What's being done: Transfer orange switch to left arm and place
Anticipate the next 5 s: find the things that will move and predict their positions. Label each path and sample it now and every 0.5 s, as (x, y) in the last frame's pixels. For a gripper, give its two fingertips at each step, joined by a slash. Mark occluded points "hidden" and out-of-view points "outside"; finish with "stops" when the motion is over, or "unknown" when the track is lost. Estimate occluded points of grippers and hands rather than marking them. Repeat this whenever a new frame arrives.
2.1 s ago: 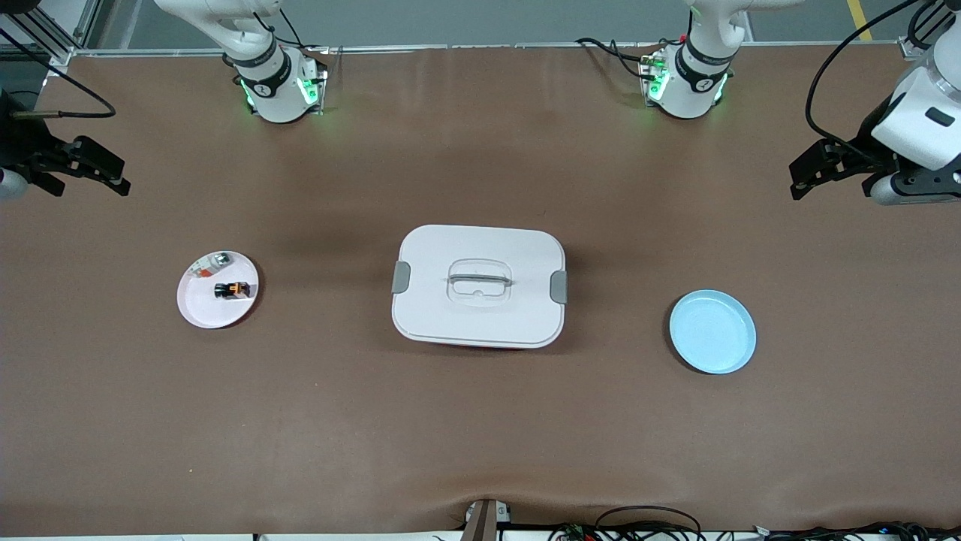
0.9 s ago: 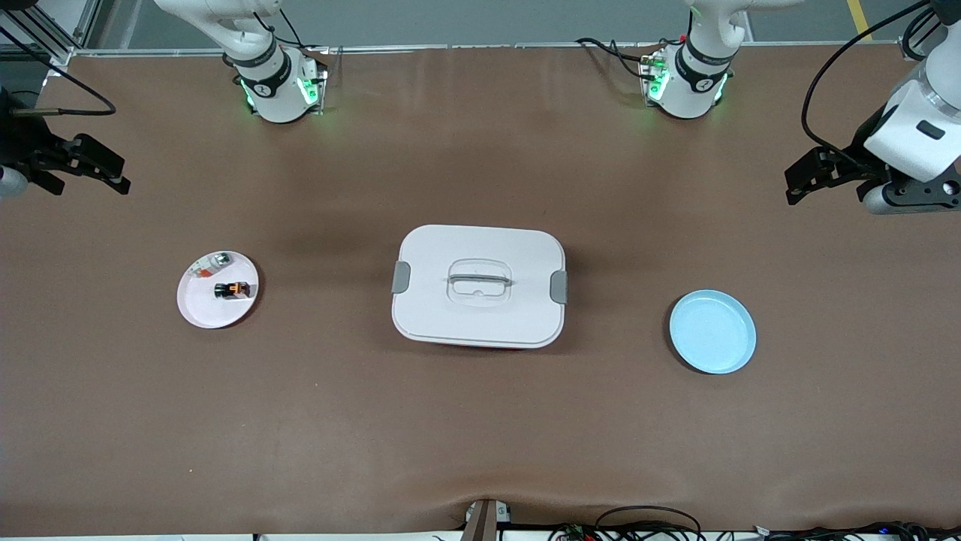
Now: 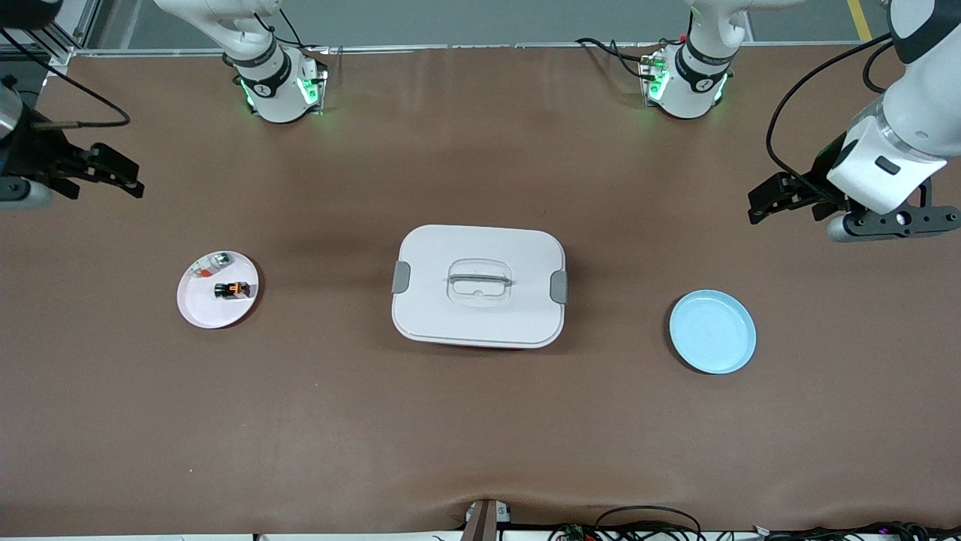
robot's left gripper: (753, 219)/(811, 216) (752, 223)/(810, 220) (747, 231)/(804, 228) (739, 239)/(794, 236) (732, 240)/(788, 238) (733, 240)/(788, 238) (732, 240)/(788, 238) (731, 242)/(786, 239) (730, 242)/(785, 239) (728, 241)/(782, 239) (719, 229)/(773, 228)
robot's right gripper: (82, 195)/(141, 194) (122, 254)/(176, 252) (166, 285)/(213, 282) (182, 300)/(226, 298) (192, 289)/(234, 286) (194, 286)/(235, 282) (202, 289)/(243, 287) (208, 291)/(247, 289) stops

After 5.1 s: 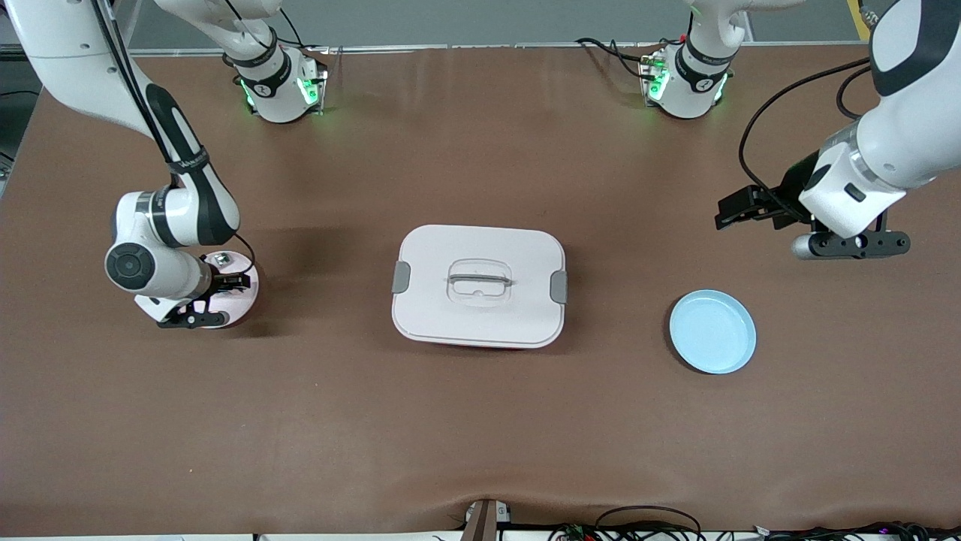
orange and black switch: (231, 284) (243, 261) (305, 219) (399, 191) (480, 190) (522, 195) (543, 196) (556, 197) (557, 197) stops
robot's left gripper: (719, 224)/(771, 224) (680, 199)/(729, 206) (630, 179)/(674, 199) (619, 189)/(658, 213) (602, 178)/(642, 205) (571, 166)/(612, 189) (573, 176)/(608, 190) (563, 201)/(594, 207) (550, 197)/(580, 202) (552, 198)/(571, 201) (553, 199)/(571, 203)
robot's right gripper: (209, 286)/(240, 285) (206, 265)/(240, 265) (261, 218)/(299, 225) (379, 163)/(412, 180) (468, 169)/(493, 196) (535, 178)/(553, 211) (558, 180)/(571, 215) stops

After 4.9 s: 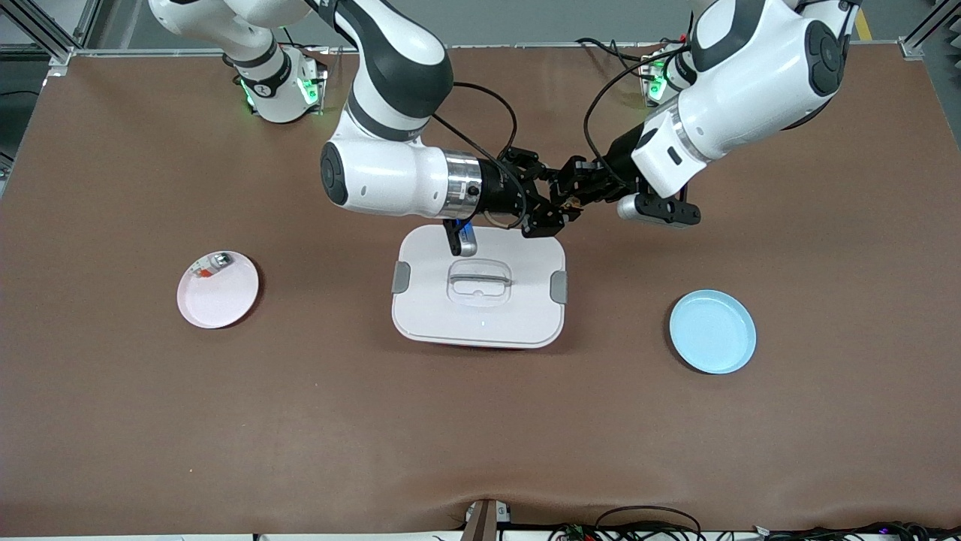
orange and black switch: (562, 198) (581, 210) (617, 230) hidden hidden hidden (748, 327) (745, 337) (729, 335) (718, 333) (718, 332)
robot's left gripper: (552, 199)/(571, 203) (564, 205)/(584, 210) (602, 224)/(624, 229) (666, 241)/(689, 250) (704, 262)/(723, 275) (723, 288)/(737, 305) (723, 311)/(731, 329) (732, 323)/(736, 341) (719, 324)/(722, 341) (712, 325)/(715, 342) (721, 319)/(728, 355)
robot's right gripper: (563, 178)/(577, 213) (565, 178)/(580, 218) (559, 174)/(577, 221) (526, 174)/(547, 221) (455, 151)/(489, 188) (381, 153)/(427, 174) (306, 171)/(358, 176) (239, 188)/(292, 188) (197, 204)/(248, 201) (144, 206)/(195, 204) (96, 175)/(154, 174)

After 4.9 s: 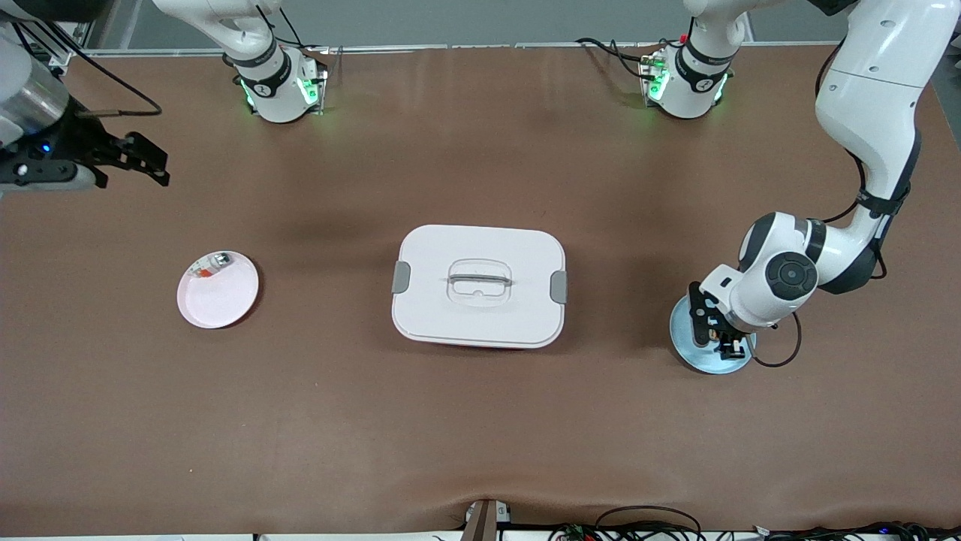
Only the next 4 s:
robot's left gripper: (714, 321)/(719, 351) (751, 305)/(774, 347) (778, 301)/(825, 337) (796, 277)/(857, 301) (769, 263)/(830, 267) (773, 245)/(835, 242) (774, 227)/(838, 224) (772, 201)/(837, 197) (787, 186)/(852, 184)
robot's right gripper: (108, 182)/(165, 181) (55, 169)/(119, 169) (41, 194)/(107, 194) (50, 200)/(114, 199) (50, 198)/(115, 198) stops

